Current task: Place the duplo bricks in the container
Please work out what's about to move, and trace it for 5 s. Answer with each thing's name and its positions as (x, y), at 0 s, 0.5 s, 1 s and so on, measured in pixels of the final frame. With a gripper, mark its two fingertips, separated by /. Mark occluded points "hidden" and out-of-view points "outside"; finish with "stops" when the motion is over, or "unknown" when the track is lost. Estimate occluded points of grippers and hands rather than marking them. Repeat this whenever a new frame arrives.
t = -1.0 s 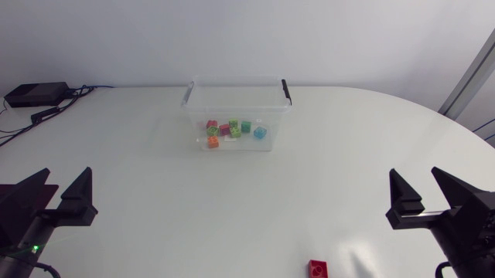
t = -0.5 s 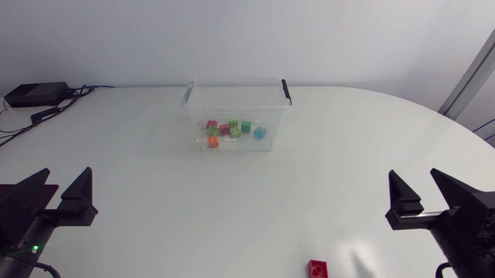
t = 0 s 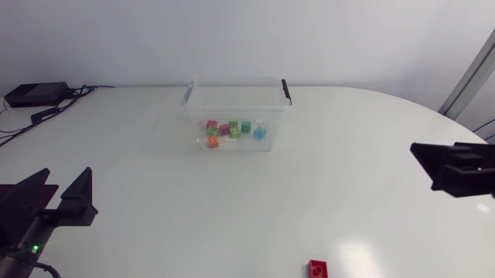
red duplo brick: (318, 269) (318, 269) (318, 269) (318, 269) hidden hidden hidden (310, 236) (294, 114) (269, 99) (257, 129)
robot's right gripper: (404, 151)/(449, 150) (357, 222)/(394, 210) (324, 276)/(355, 254) outside/(340, 264) outside/(337, 261) outside/(337, 272) (305, 276)/(321, 268) (306, 239)/(317, 236) (288, 114)/(298, 112) (265, 90)/(277, 89) (287, 79)/(317, 78)

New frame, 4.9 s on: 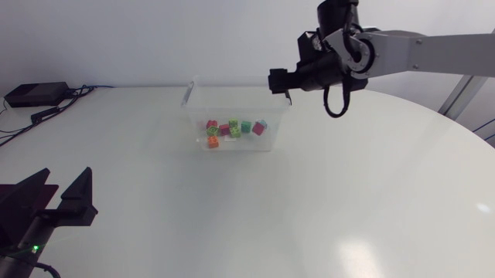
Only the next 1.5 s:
robot's right gripper: (271, 88)/(298, 87) (368, 59)/(415, 56) (387, 141)/(434, 136) (387, 165)/(431, 163)

